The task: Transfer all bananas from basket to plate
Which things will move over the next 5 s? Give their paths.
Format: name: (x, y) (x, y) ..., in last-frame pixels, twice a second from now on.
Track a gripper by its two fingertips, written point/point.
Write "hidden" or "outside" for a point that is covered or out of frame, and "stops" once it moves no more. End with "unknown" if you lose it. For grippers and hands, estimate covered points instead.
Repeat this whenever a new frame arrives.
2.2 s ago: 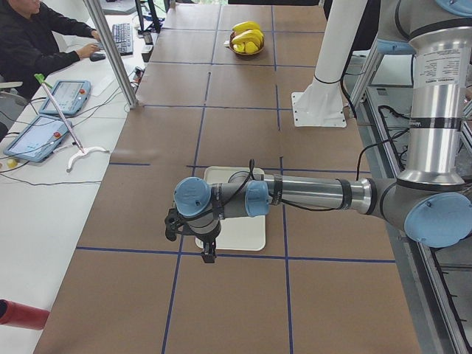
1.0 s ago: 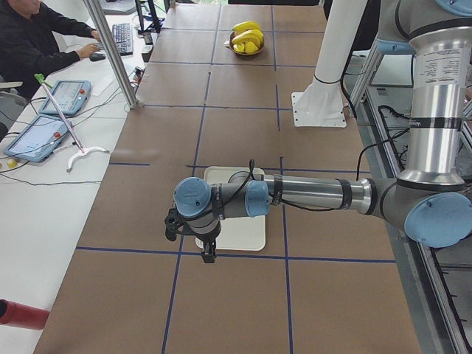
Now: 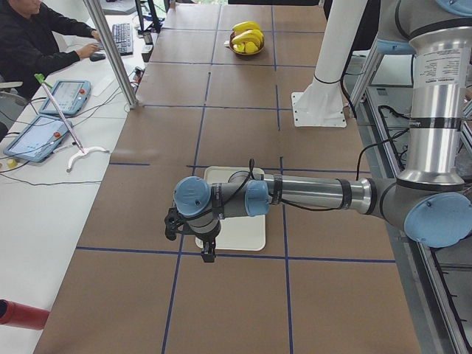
bright yellow banana: (246, 27) (246, 27) (246, 27) (246, 27) (246, 27) (246, 27) (246, 27) (246, 27) (246, 27) (246, 26) (247, 17)
robot's left gripper: (213, 256)/(215, 228) (213, 256)/(215, 229) (213, 256)/(215, 228) (213, 256)/(216, 228) (213, 255)/(215, 227) (213, 254)/(215, 227) (213, 253)/(215, 226) (212, 253)/(215, 226) (212, 251)/(215, 224) (212, 249)/(214, 221) (211, 244)/(213, 217)
robot's right gripper: outside outside outside (245, 5)/outside (250, 17)/(249, 11) (252, 24)/(250, 17) (251, 28)/(249, 21) (251, 29)/(250, 23) (252, 30)/(251, 26) (252, 29)/(251, 27) (253, 22)/(252, 19)

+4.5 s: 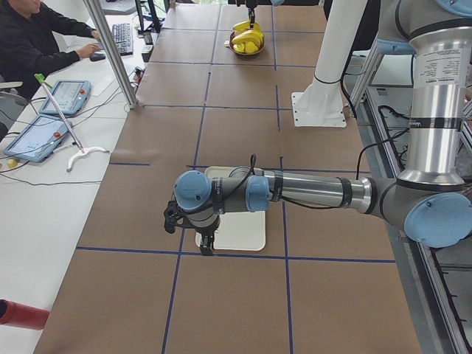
bright yellow banana: (246, 27) (247, 17) (248, 11) hidden hidden (226, 42) (233, 48) (243, 58) (246, 60) (249, 63) (250, 64)
robot's left gripper: (212, 249)/(214, 222) (211, 244)/(213, 217) (211, 244)/(214, 217) (207, 233)/(210, 206) (194, 188)/(198, 165) (194, 148)/(195, 128) (200, 113)/(198, 93) (217, 82)/(212, 63) (233, 71)/(228, 52) (239, 69)/(234, 51) (238, 67)/(236, 58)
robot's right gripper: (252, 30)/(251, 27) (253, 22)/(252, 20) (248, 1)/outside outside (225, 21)/(225, 19) (229, 41)/(230, 41) (237, 51)/(237, 52) (246, 59)/(245, 59) (251, 66)/(250, 67) stops

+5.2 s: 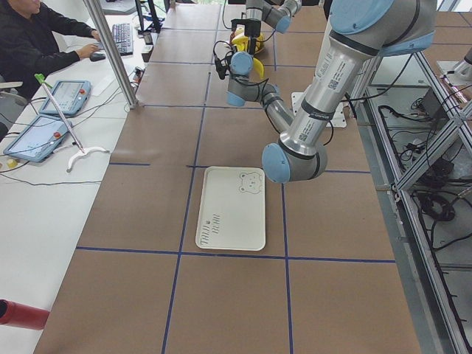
bright yellow banana: (250, 64) (249, 65) (242, 105) (235, 150) (227, 194) (227, 211) (228, 222) stops
robot's left gripper: (238, 67)/(235, 59) (236, 70)/(233, 62) (222, 98)/(220, 91) (219, 153)/(218, 146) (215, 197)/(214, 190) (218, 218)/(217, 210) (220, 223)/(219, 211) (216, 209)/(214, 189) (211, 192)/(208, 172) (210, 188)/(207, 168) (209, 186)/(206, 166)
robot's right gripper: (251, 66)/(249, 67) (251, 62)/(249, 64) (246, 53)/(245, 55) (240, 47)/(240, 48) (237, 46)/(238, 47) (237, 46)/(238, 46) (236, 45)/(238, 46) (233, 37)/(236, 36) (241, 34)/(241, 29) (245, 33)/(243, 27) (247, 35)/(244, 29)

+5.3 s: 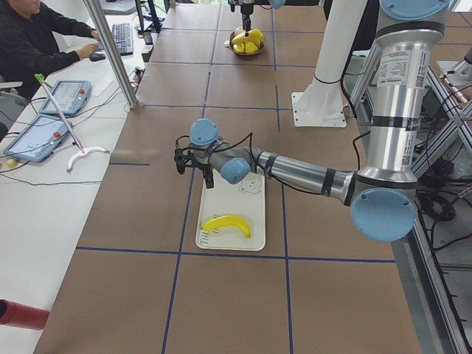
speckled yellow banana: (246, 39) (246, 39) (246, 39) (246, 39) (246, 39) (247, 39) (248, 40) (248, 36) (248, 32) (245, 42) (243, 52)
robot's left gripper: (209, 185)/(206, 165) (209, 185)/(206, 164) (209, 184)/(206, 164) (210, 184)/(206, 163) (210, 184)/(207, 164) (210, 184)/(207, 164) (210, 184)/(207, 163) (210, 184)/(207, 163) (210, 183)/(207, 163) (207, 175)/(204, 154) (209, 137)/(205, 117)
robot's right gripper: (247, 38)/(245, 32) (248, 40)/(246, 33) (248, 41)/(246, 35) (248, 41)/(246, 36) (247, 42)/(246, 37) (247, 42)/(246, 38) (248, 42)/(247, 39) (249, 37)/(248, 34) (247, 32)/(246, 31) (241, 39)/(240, 38) (243, 55)/(242, 54)

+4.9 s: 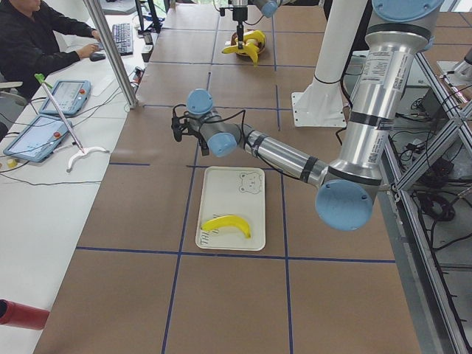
speckled yellow banana: (242, 51) (246, 57) (251, 63) (254, 66) (255, 66) (255, 67) (255, 67) (249, 90) (238, 130) (231, 163) (234, 182)
robot's left gripper: (206, 146)/(203, 127) (217, 107)/(212, 87) (232, 85)/(226, 66) (239, 76)/(235, 57) (243, 73)/(239, 56) (243, 67)/(241, 60) (243, 66)/(242, 59) (235, 81)/(233, 74) (221, 119)/(219, 113) (222, 171)/(220, 165) (228, 192)/(226, 185)
robot's right gripper: (242, 53)/(241, 52) (245, 61)/(245, 60) (249, 64)/(248, 63) (252, 65)/(252, 65) (253, 65)/(253, 65) (253, 65)/(252, 65) (253, 61)/(253, 61) (252, 58)/(252, 58) (248, 55)/(248, 56) stops

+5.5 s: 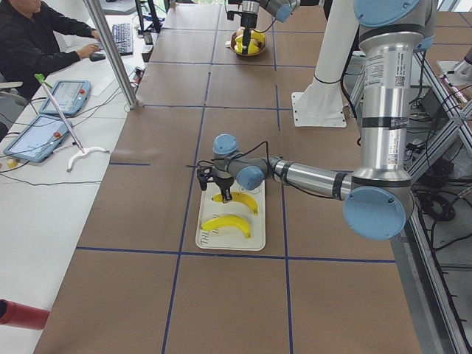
robot's left gripper: (226, 201)/(224, 195) (224, 208)/(223, 200) (221, 199)/(219, 181) (217, 168)/(214, 150) (227, 144)/(223, 127) (233, 130)/(231, 113) stops
robot's right gripper: (245, 56)/(246, 56) (245, 57)/(246, 56) (244, 53)/(245, 53) (243, 42)/(245, 41) (249, 37)/(250, 33) (252, 31)/(251, 25) (251, 28)/(251, 23) (254, 31)/(253, 26) (258, 38)/(258, 32) stops

